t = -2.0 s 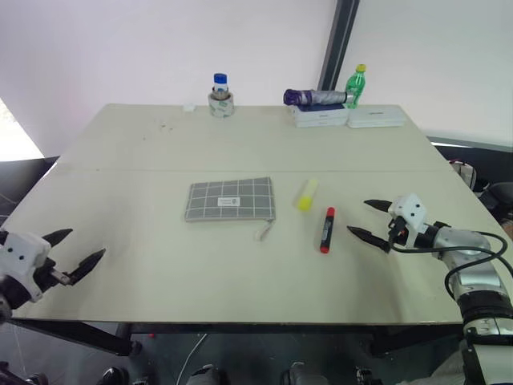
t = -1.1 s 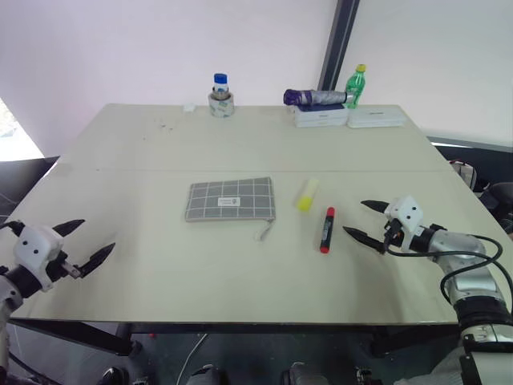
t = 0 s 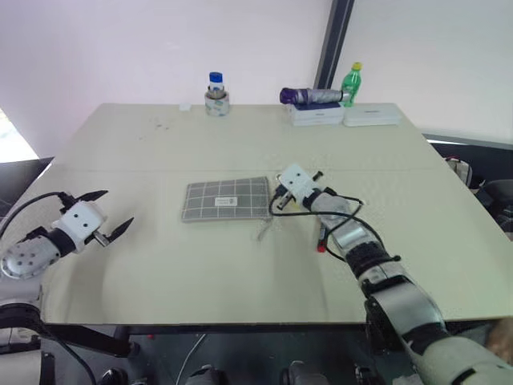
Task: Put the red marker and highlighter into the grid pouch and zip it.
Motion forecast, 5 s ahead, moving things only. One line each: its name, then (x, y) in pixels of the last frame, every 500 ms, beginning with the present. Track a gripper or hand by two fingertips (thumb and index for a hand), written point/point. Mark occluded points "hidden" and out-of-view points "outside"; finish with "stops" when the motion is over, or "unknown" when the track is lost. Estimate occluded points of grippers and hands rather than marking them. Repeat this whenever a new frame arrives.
gray grid pouch: (227, 200) (211, 204) (195, 209) (195, 208) (196, 207) (197, 206) (211, 214) (218, 211) (219, 206) (217, 196) (227, 193)
yellow highlighter: (305, 194) (293, 192) (285, 190) (287, 191) (288, 191) (288, 191) (291, 192) (298, 194) (302, 194) stops
red and black marker: (325, 229) (314, 228) (305, 226) (307, 226) (309, 226) (309, 226) (311, 227) (318, 228) stops
left gripper: (108, 191)/(134, 217) (115, 195)/(138, 222) (120, 200)/(141, 228) (139, 196)/(155, 226) (156, 200)/(165, 224) (163, 213)/(164, 218) (174, 222)/(175, 227) (180, 220)/(183, 224) (180, 216)/(183, 220) (179, 209)/(182, 212) (190, 209)/(192, 213)
right gripper: (278, 176)/(276, 180) (260, 189)/(258, 193) (241, 204)/(240, 208) (241, 204)/(240, 208) (242, 204)/(240, 208) (243, 204)/(241, 208) (250, 194)/(247, 206) (239, 198)/(230, 232) (240, 187)/(227, 225) (262, 200)/(242, 225) (268, 205)/(243, 217)
human hand: (488, 358)/(497, 374) (478, 347)/(488, 364) (469, 339)/(479, 355) (469, 341)/(480, 356) (470, 342)/(481, 357) (471, 342)/(482, 357) (474, 346)/(485, 360) (481, 354)/(493, 368) (484, 359)/(497, 372) stops

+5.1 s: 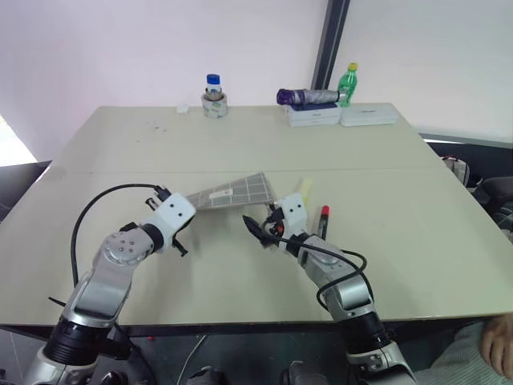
gray grid pouch: (229, 193) (237, 198) (260, 204) (261, 206) (246, 176) (217, 180) (216, 186) (219, 186) (221, 185) (224, 184) (235, 191)
yellow highlighter: (302, 194) (302, 194) (302, 194) (302, 194) (302, 194) (302, 194) (303, 193) (302, 188) (277, 195) (246, 210) (247, 208)
left gripper: (192, 209)/(195, 213) (202, 212)/(204, 215) (222, 211)/(224, 214) (224, 208)/(226, 211) (208, 191)/(211, 194) (185, 194)/(188, 197) (187, 200)/(189, 203) (191, 201)/(193, 204) (193, 199)/(195, 202) (196, 197)/(198, 201) (202, 200)/(205, 203)
right gripper: (269, 205)/(242, 215) (254, 212)/(248, 216) (230, 222)/(228, 226) (224, 221)/(222, 227) (224, 211)/(214, 241) (279, 193)/(259, 208) (309, 196)/(286, 200) (310, 195)/(296, 199) (292, 203)/(281, 210) (267, 216)/(256, 227) (265, 212)/(255, 223)
human hand: (484, 359)/(497, 373) (483, 359)/(496, 373) (485, 359)/(498, 373) (483, 359)/(497, 373) (485, 359)/(498, 373) (488, 362)/(500, 374) (496, 368)/(507, 377) (503, 371)/(511, 379) outside outside outside

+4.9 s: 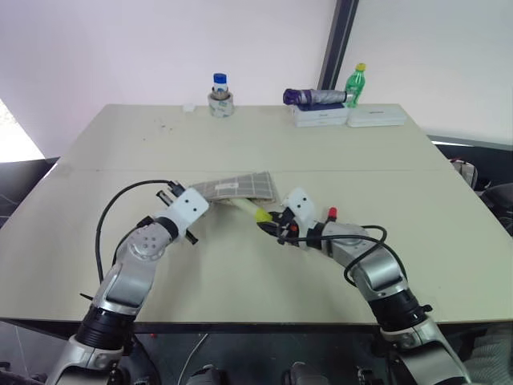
gray grid pouch: (233, 189) (242, 197) (248, 196) (247, 198) (233, 197) (235, 198) (237, 199) (238, 198) (241, 199) (246, 199) (254, 194)
yellow highlighter: (248, 208) (243, 207) (243, 205) (245, 204) (232, 201) (232, 201) hidden hidden hidden hidden hidden
red and black marker: (329, 231) (329, 231) (329, 231) (330, 231) (331, 231) (330, 231) (319, 218) (294, 200) (271, 227) (265, 215) (253, 207)
left gripper: (200, 198)/(203, 201) (209, 208)/(212, 211) (213, 209)/(216, 212) (210, 205)/(213, 208) (199, 201)/(202, 204) (202, 202)/(205, 205) (204, 201)/(207, 204) (205, 199)/(207, 203) (207, 199)/(210, 202) (211, 200)/(213, 203) (218, 199)/(221, 202)
right gripper: (266, 213)/(256, 223) (262, 211)/(252, 221) (266, 208)/(251, 228) (285, 211)/(273, 244) (338, 203)/(314, 221) (337, 219)/(316, 230) (327, 223)/(314, 229) (311, 208)/(303, 215) (289, 232)/(281, 241) (283, 221)/(275, 229) (269, 210)/(263, 219)
human hand: outside (498, 364)/(510, 375) (496, 361)/(509, 371) (499, 353)/(511, 364) outside outside (499, 364)/(510, 373) outside outside outside outside

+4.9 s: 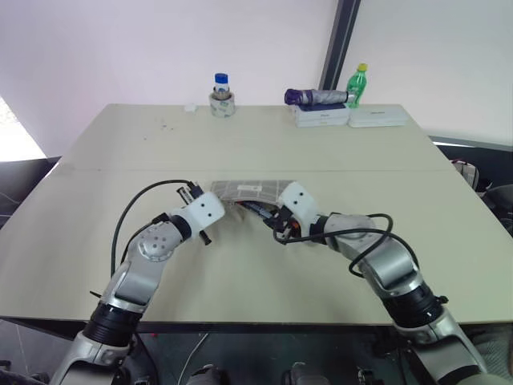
gray grid pouch: (254, 194) (254, 193) (259, 186) (259, 194) (263, 207) (265, 211) (266, 207) (268, 214) (252, 209) (249, 207) (245, 209)
red and black marker: (253, 207) (252, 206) (256, 197) hidden hidden hidden hidden hidden hidden hidden hidden
left gripper: (218, 199)/(220, 202) (220, 201)/(222, 204) (223, 201)/(225, 204) (222, 199)/(224, 202) (226, 201)/(228, 205) (229, 203)/(232, 206) (232, 204)/(234, 207) (232, 204)/(235, 207) (218, 208)/(221, 212) (206, 202)/(222, 215) (185, 215)/(209, 237)
right gripper: (270, 211)/(263, 220) (267, 208)/(264, 215) (269, 198)/(255, 224) (275, 197)/(260, 223) (260, 237)/(241, 256) (255, 233)/(234, 248) (251, 218)/(228, 232) (240, 219)/(236, 223) (276, 230)/(273, 233) (300, 222)/(288, 233) (321, 217)/(307, 240)
human hand: outside (497, 356)/(508, 367) (498, 363)/(509, 373) outside outside (497, 363)/(509, 372) (496, 363)/(508, 372) (502, 367)/(511, 375) outside outside outside

